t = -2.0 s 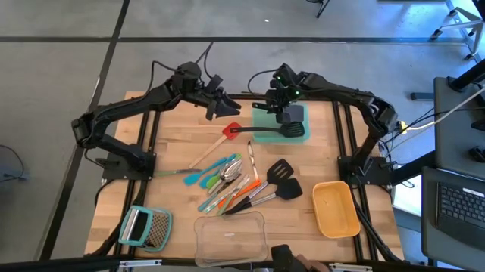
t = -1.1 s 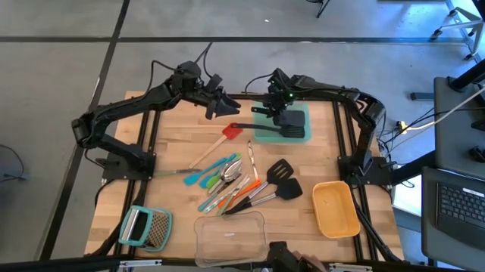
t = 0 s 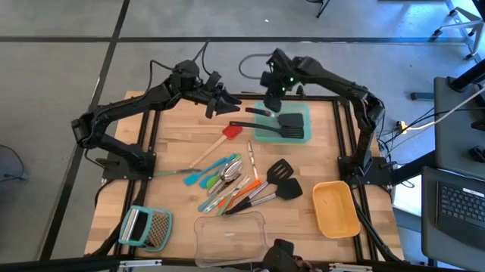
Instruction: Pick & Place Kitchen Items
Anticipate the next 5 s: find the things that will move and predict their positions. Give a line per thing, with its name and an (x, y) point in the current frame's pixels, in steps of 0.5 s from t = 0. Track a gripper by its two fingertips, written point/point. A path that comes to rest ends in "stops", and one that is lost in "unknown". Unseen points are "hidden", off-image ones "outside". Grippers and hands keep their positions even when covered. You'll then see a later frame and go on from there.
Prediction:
robot's left gripper: (241, 103)/(239, 109) (240, 105)/(239, 111) (233, 127)/(233, 132) (242, 133)/(243, 139) (237, 151)/(241, 156) (228, 170)/(235, 176) (232, 179)/(239, 185) (235, 171)/(242, 177) (236, 168)/(243, 173) (236, 165)/(243, 171) (227, 178)/(234, 185)
robot's right gripper: (263, 102)/(265, 94) (259, 123)/(259, 117) (261, 153)/(259, 145) (264, 171)/(262, 163) (291, 182)/(288, 174) (302, 191)/(298, 182) (308, 204)/(304, 195) (311, 210)/(305, 200) stops

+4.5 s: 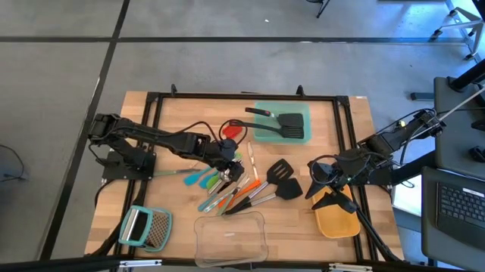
robot's left gripper: (236, 165)/(243, 171) (227, 178)/(234, 185) (223, 192)/(229, 201) (229, 186)/(233, 196) (227, 189)/(231, 200) (225, 190)/(229, 201) (225, 186)/(228, 196) (226, 191)/(228, 199) stops
robot's right gripper: (312, 209)/(306, 199) (312, 209)/(305, 199) (309, 206)/(303, 196) (310, 206)/(303, 196) (307, 204)/(301, 193) (304, 200)/(299, 189) (303, 198)/(298, 187) stops

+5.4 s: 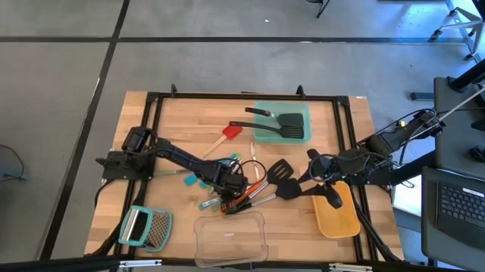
knife with teal patterned handle: (225, 196) (228, 193) (228, 190) (230, 189) (233, 190) (238, 190) (241, 190) stops
robot's left gripper: (226, 191)/(227, 196) (226, 193)/(226, 193) (228, 185)/(228, 185) (228, 188)/(229, 188) (233, 193)/(233, 193) (240, 188)/(240, 188) (242, 188)/(242, 189) (243, 189)/(243, 189) (244, 188)/(244, 189) (244, 186)/(244, 186) (243, 172)/(244, 172)
robot's right gripper: (300, 194)/(297, 183) (300, 194)/(297, 183) (299, 193)/(296, 182) (285, 173)/(285, 162) (263, 188)/(261, 178) (255, 186)/(253, 176) (257, 183)/(255, 173) (258, 186)/(255, 178) (255, 183)/(254, 177) (257, 181)/(257, 181) (251, 176)/(251, 176)

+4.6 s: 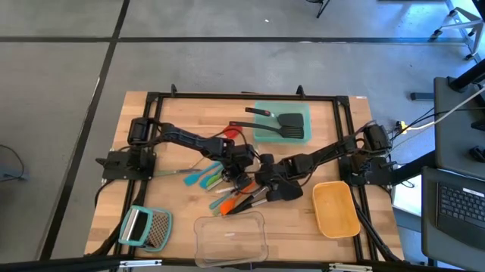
robot's left gripper: (245, 183)/(245, 183) (237, 168)/(238, 169) (224, 139)/(225, 140) (219, 131)/(220, 132) (213, 166)/(213, 166) (213, 180)/(213, 181) (215, 184)/(215, 185) stops
robot's right gripper: (258, 180)/(257, 180) (249, 175)/(249, 175) (248, 181)/(248, 181) (246, 193)/(246, 193) (247, 193)/(247, 193) (246, 199)/(246, 194) (246, 197)/(245, 188) (245, 192)/(243, 183) (248, 196)/(246, 188) (249, 195)/(247, 187) (248, 191)/(248, 190)

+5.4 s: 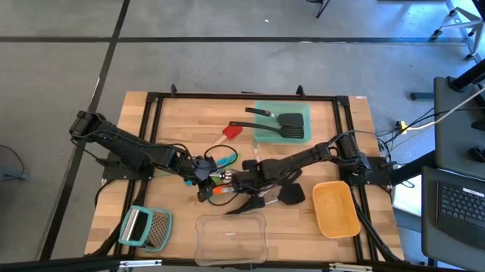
knife with teal patterned handle: (246, 187) (246, 186) (246, 183) (245, 182) (245, 182) (244, 181) (244, 174) (241, 173) (238, 175) (230, 210) (231, 225)
robot's left gripper: (215, 185)/(216, 186) (215, 184)/(215, 185) (209, 195)/(209, 195) (216, 186)/(216, 186) (219, 190)/(219, 190) (223, 183)/(223, 183) (221, 168)/(221, 168) (219, 164)/(219, 164) (211, 172)/(211, 172) (205, 167)/(205, 167) (203, 170)/(203, 170)
robot's right gripper: (247, 187)/(247, 187) (246, 187)/(246, 186) (246, 184)/(246, 183) (244, 184)/(244, 183) (245, 185)/(244, 184) (244, 183)/(244, 182) (238, 180)/(239, 179) (238, 183)/(238, 182) (241, 180)/(241, 180) (228, 221)/(228, 220) (228, 232)/(228, 230)

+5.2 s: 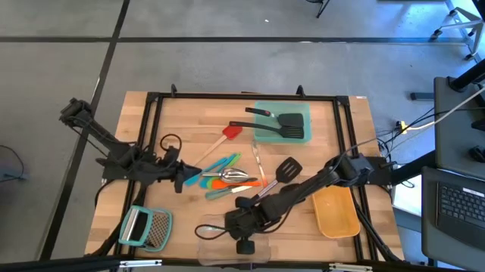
knife with teal patterned handle: (233, 229) (241, 228) (244, 229) stops
clear plastic container: (234, 239) (246, 237) (250, 237) stops
robot's left gripper: (202, 171)/(202, 171) (201, 171)/(201, 171) (201, 171)/(201, 171) (201, 171)/(201, 171) (201, 171)/(201, 171) (202, 168)/(202, 168) (204, 161)/(205, 161) (207, 149)/(207, 149) (206, 138)/(206, 138) (204, 130)/(204, 130) (205, 129)/(205, 129)
robot's right gripper: (235, 230)/(235, 229) (247, 228)/(247, 227) (248, 228)/(248, 227) (248, 230)/(247, 226) (237, 227)/(237, 223) (244, 224)/(244, 220) (248, 228)/(247, 224) (261, 215)/(259, 212) (273, 196)/(271, 193) (268, 172)/(267, 169) (271, 155)/(271, 152)

